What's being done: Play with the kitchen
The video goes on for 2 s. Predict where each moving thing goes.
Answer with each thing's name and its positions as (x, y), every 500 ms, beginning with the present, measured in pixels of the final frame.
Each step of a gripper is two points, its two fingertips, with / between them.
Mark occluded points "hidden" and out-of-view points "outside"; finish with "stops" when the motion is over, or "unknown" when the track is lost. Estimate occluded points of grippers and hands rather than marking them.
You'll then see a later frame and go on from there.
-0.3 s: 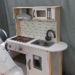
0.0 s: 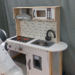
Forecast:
white robot gripper: (9, 56)/(8, 56) (10, 56)/(9, 55) (12, 54)/(11, 54) (13, 54)/(12, 53) (13, 53)/(12, 52)

